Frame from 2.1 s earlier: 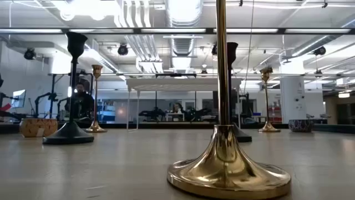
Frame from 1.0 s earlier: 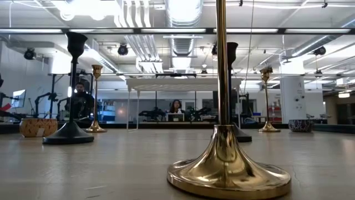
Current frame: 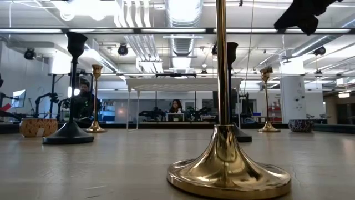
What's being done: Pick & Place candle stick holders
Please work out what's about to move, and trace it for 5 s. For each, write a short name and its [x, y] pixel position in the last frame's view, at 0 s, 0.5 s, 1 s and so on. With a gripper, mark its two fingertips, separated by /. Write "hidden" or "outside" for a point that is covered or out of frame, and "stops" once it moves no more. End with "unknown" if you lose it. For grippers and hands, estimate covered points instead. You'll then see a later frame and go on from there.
black candlestick holder: [231, 93] [231, 93] [231, 93] [231, 93] [231, 93] [230, 83] [228, 43] [226, 47] [224, 52] [223, 55] [224, 55]
robot's right gripper: [274, 28]/[274, 29] [257, 39]/[257, 40] [268, 49]/[267, 50] [258, 84]/[258, 86] [234, 99]/[236, 102] [221, 87]/[221, 88] [223, 37]/[223, 37] [211, 41]/[211, 41] [219, 54]/[219, 54] [220, 59]/[220, 59] [222, 57]/[222, 58]

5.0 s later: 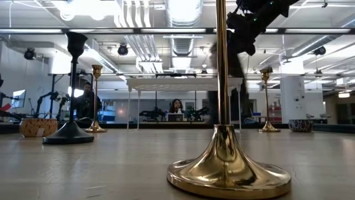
robot's right gripper: [222, 57]/[222, 58] [222, 58]/[222, 58] [222, 58]/[222, 58] [222, 59]/[222, 59] [221, 58]/[223, 60] [221, 56]/[224, 61] [240, 44]/[243, 49] [268, 59]/[272, 65] [267, 79]/[272, 84] [266, 86]/[271, 88] [264, 94]/[270, 96]

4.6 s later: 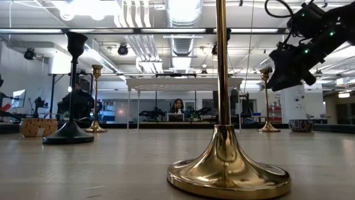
gold candlestick holder: [267, 101] [267, 101] [262, 84] [248, 62] [233, 52] [222, 49] [218, 52] [217, 54] [215, 54] [212, 54] [210, 55]
robot's right gripper: [266, 89]/[272, 92] [263, 93]/[268, 94] [258, 76]/[258, 76] [249, 43]/[249, 43] [226, 40]/[226, 40] [220, 38]/[220, 38] [214, 40]/[214, 40] [216, 45]/[216, 45] [213, 44]/[213, 44] [210, 41]/[210, 41] [207, 45]/[207, 45]

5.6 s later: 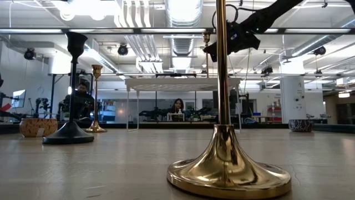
robot's left gripper: outside outside outside outside outside [92, 7]/[93, 5] [85, 44]/[87, 42] [83, 74]/[87, 72] [85, 84]/[90, 83] [90, 84]/[95, 84] [95, 85]/[98, 84]
robot's right gripper: [204, 50]/[204, 50] [204, 50]/[204, 50] [204, 50]/[204, 51] [208, 51]/[204, 57] [223, 47]/[221, 53] [243, 36]/[243, 41] [255, 38]/[256, 42] [254, 46]/[256, 50] [254, 46]/[255, 49] stops

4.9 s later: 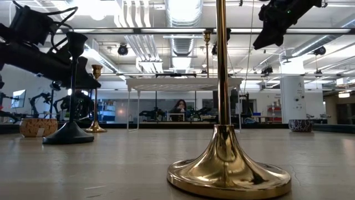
gold candlestick holder: [96, 99] [101, 92] [104, 32] [141, 39] [160, 45] [172, 48] [182, 53] [185, 56] stops
robot's left gripper: [95, 85]/[99, 84] [102, 73]/[103, 73] [109, 20]/[110, 20] [147, 20]/[148, 20] [164, 18]/[164, 17] [172, 28]/[172, 28] [181, 33]/[182, 32] [185, 40]/[185, 40] [186, 42]/[186, 42] [186, 43]/[186, 42] [180, 45]/[182, 42]

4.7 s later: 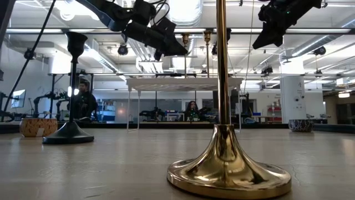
robot's left gripper: [185, 44]/[186, 43] [172, 40]/[175, 36] [140, 16]/[142, 9] [106, 2]/outside [90, 23]/[86, 8] [65, 50]/[56, 32] [74, 67]/[62, 50] [80, 48]/[67, 30] outside outside outside

